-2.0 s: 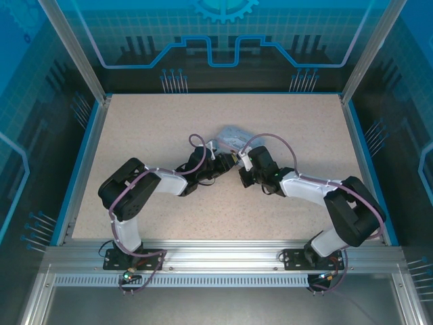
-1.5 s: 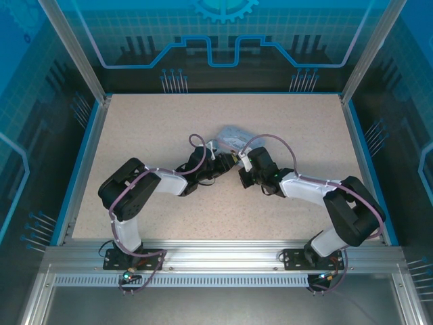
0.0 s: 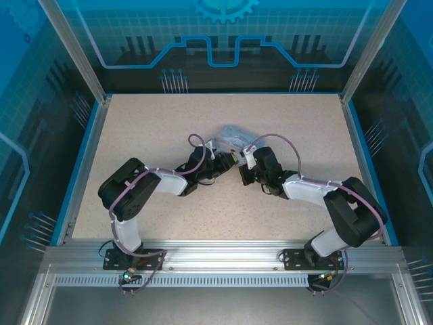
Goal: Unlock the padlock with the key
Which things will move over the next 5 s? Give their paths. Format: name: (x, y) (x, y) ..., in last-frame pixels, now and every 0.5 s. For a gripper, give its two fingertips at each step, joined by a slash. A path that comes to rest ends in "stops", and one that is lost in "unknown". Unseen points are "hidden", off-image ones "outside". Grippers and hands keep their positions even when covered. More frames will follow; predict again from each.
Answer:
small teal padlock: (235, 154) (234, 154) (236, 157) (236, 165) (236, 169) stops
small silver key: (239, 162) (238, 161) (240, 164) (240, 171) (240, 174) stops
robot's left gripper: (232, 161)/(235, 160) (232, 160)/(235, 159) (234, 163)/(236, 161) (230, 171)/(236, 166) (219, 174)/(224, 168) (227, 175)/(231, 169) (231, 175)/(235, 169) (233, 174)/(235, 169) stops
robot's right gripper: (241, 167)/(241, 167) (239, 165)/(240, 165) (241, 167)/(241, 167) (242, 173)/(243, 173) (240, 175)/(240, 175) (238, 176)/(238, 176) (237, 177)/(237, 177) (236, 176)/(236, 176) (236, 176)/(236, 176) (234, 175)/(238, 174) (239, 176)/(244, 176)

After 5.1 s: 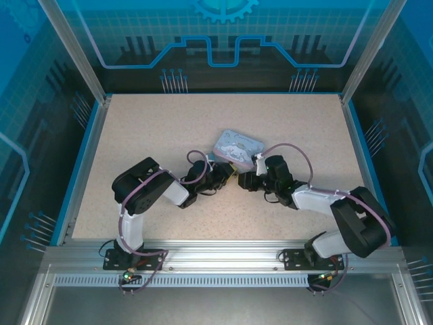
light blue tin box: (238, 153) (238, 153) (238, 153) (237, 152) (237, 151) (237, 150) (237, 151) (236, 153) (233, 151) (225, 147) (221, 144)
small teal padlock: (234, 169) (234, 169) (234, 169) (233, 168) (233, 168) (232, 167) (231, 169) (230, 171) (229, 170) (225, 167) (223, 165)
small silver key: (237, 175) (237, 174) (237, 174) (237, 174) (236, 173) (235, 173) (234, 175) (233, 177) (232, 175) (229, 172) (227, 169)
robot's left gripper: (233, 172)/(235, 169) (233, 172)/(235, 170) (233, 172)/(235, 170) (232, 171)/(233, 169) (232, 171)/(233, 168) (231, 170)/(232, 168) (231, 171)/(233, 169) (221, 177)/(226, 171) (199, 169)/(205, 163) (172, 167)/(184, 162) (162, 165)/(176, 157)
robot's right gripper: (238, 178)/(242, 177) (236, 178)/(239, 178) (236, 175)/(238, 175) (235, 174)/(235, 174) (236, 173)/(236, 173) (235, 173)/(235, 173) (240, 177)/(247, 182) (252, 165)/(270, 173) (244, 154)/(262, 161) (229, 138)/(245, 144) (234, 127)/(253, 129)

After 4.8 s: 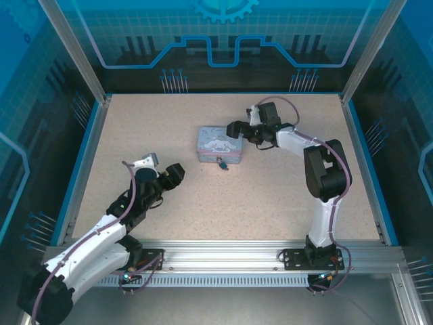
small teal padlock: (223, 165) hidden hidden hidden hidden hidden hidden hidden hidden hidden (233, 163)
robot's left gripper: (166, 172)/(180, 166) (172, 145)/(184, 137) (195, 124)/(204, 118) (205, 119)/(212, 114) (211, 122)/(218, 118) (212, 124)/(219, 119) (211, 125)/(219, 120) (211, 130)/(220, 127) (209, 144)/(218, 141) stops
robot's right gripper: (227, 133)/(243, 137) (229, 146)/(252, 141) (215, 173)/(231, 165) (217, 173)/(229, 166) (218, 171)/(229, 164) (218, 169)/(226, 164) (223, 166)/(224, 165) (227, 166)/(229, 165) (237, 165)/(238, 164) (230, 177)/(242, 170) (236, 169)/(246, 166)

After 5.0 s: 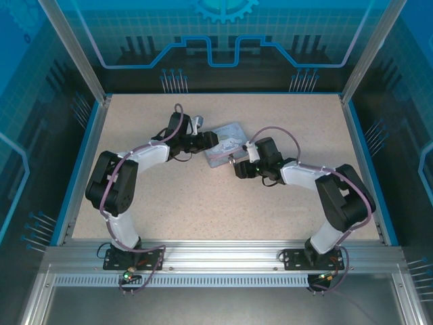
small teal padlock: (233, 163) (234, 163) (234, 162) (237, 161) (239, 160) (240, 159) (241, 157) (241, 155) (242, 152) (248, 149) (246, 162)
small silver key: hidden hidden hidden (237, 170) (239, 169) (239, 168) (239, 167) (239, 164) (240, 160) (246, 158) (245, 171)
robot's left gripper: (209, 145)/(218, 142) (209, 146)/(219, 142) (210, 146)/(219, 142) (208, 150)/(218, 146) (210, 151)/(220, 148) (226, 147)/(236, 145) (226, 149)/(236, 147) (229, 150)/(238, 148) (229, 150)/(239, 148) (229, 150)/(238, 148) (213, 153)/(223, 150)
robot's right gripper: (237, 169)/(246, 166) (234, 168)/(241, 167) (234, 167)/(239, 167) (238, 165)/(239, 165) (240, 165)/(241, 165) (241, 165)/(241, 165) (241, 164)/(241, 164) (240, 159)/(240, 159) (240, 157)/(240, 157) (246, 150)/(246, 150) (252, 160)/(252, 160)

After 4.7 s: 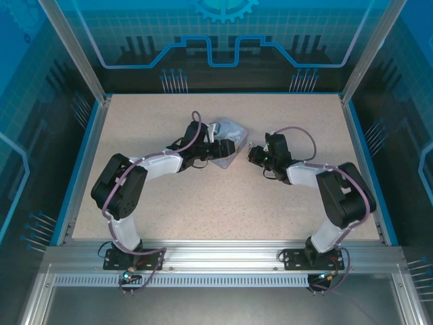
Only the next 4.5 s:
small teal padlock: (251, 149) (243, 170) (237, 184) (232, 198) stops
small silver key: (249, 158) (242, 180) (236, 194) (231, 207) stops
robot's left gripper: (225, 151)/(234, 149) (207, 154)/(217, 150) (172, 151)/(188, 146) (163, 162)/(180, 156) (157, 158)/(175, 151) (127, 155)/(150, 147) (128, 170)/(152, 164) (137, 168)/(161, 165) (148, 155)/(170, 158) (142, 151)/(164, 152)
robot's right gripper: (251, 153)/(251, 153) (245, 175)/(245, 175) (234, 202)/(234, 202) (231, 202)/(233, 203) (240, 192)/(251, 195) (278, 157)/(302, 163) (293, 164)/(317, 168) (285, 157)/(309, 156) (280, 152)/(302, 149) (279, 152)/(302, 149)

